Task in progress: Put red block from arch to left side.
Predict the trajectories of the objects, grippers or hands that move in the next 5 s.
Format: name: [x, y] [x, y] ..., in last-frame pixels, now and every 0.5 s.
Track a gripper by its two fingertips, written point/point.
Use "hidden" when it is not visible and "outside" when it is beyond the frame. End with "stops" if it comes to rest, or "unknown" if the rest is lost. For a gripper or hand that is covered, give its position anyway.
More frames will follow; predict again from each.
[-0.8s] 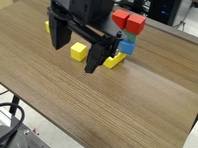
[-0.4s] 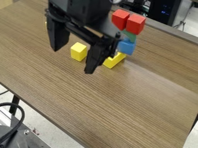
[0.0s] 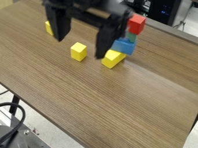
red cube: [120, 19] [120, 19] [120, 19] [120, 19] [120, 19] [120, 19] [120, 19] [120, 19] [121, 18] [117, 22] [115, 19]
black robot gripper: [60, 40]/[99, 58] [73, 7]/[111, 22] outside outside outside outside [115, 13]/[130, 5] [114, 19]/[129, 10] [115, 21]/[130, 12] [113, 26]/[125, 20] [111, 22]/[123, 16]

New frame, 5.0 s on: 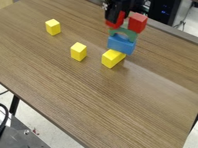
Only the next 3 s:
red cube: [115, 19] [107, 15] [83, 24] [71, 26] [66, 34] [64, 39] [62, 41]
black robot gripper: [111, 22]/[123, 16] [103, 18]/[116, 13] [77, 27]/[92, 24] [65, 28]/[81, 26] [61, 36]/[75, 34] [57, 40]/[74, 37] [54, 42]/[73, 39]

